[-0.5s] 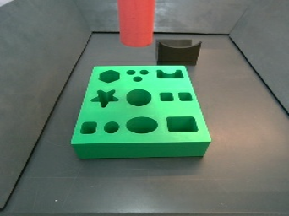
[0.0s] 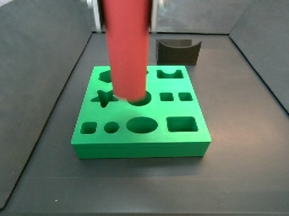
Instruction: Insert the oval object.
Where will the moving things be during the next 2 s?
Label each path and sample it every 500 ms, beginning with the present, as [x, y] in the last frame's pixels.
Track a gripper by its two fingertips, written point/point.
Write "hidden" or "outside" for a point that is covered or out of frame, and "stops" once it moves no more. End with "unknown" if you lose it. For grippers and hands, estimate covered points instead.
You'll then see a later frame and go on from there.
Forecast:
red oval peg: [128, 47] [141, 75] [143, 82] [142, 83] [140, 83]
gripper: [142, 26]/[111, 25] [158, 70]/[128, 70] [156, 76]/[128, 75] [157, 75]/[129, 74] [153, 82]/[126, 80]

